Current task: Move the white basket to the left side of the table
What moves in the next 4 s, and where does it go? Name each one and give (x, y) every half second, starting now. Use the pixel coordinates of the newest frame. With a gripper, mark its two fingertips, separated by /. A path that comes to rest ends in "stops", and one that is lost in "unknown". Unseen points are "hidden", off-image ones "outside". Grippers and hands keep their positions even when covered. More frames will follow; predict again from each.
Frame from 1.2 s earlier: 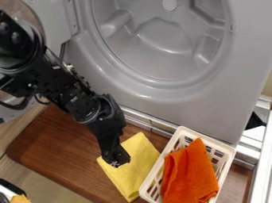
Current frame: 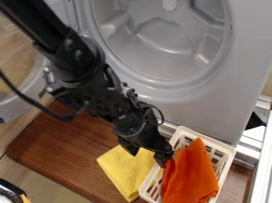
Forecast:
white plastic basket: (188, 173) (186, 170) (193, 173) (190, 174) (161, 162) (125, 147) (78, 136) (77, 143) (77, 146)
orange cloth: (190, 177) (188, 176) (194, 179) (188, 180) (160, 166) (125, 150) (79, 139) (79, 147) (79, 150)
black robot gripper: (164, 167)/(173, 158) (171, 171)/(185, 166) (175, 172)/(193, 169) (171, 168)/(187, 166) (142, 154)/(157, 151) (107, 139)/(119, 135) (62, 129)/(73, 123) (63, 138)/(74, 131) (68, 144)/(78, 136)

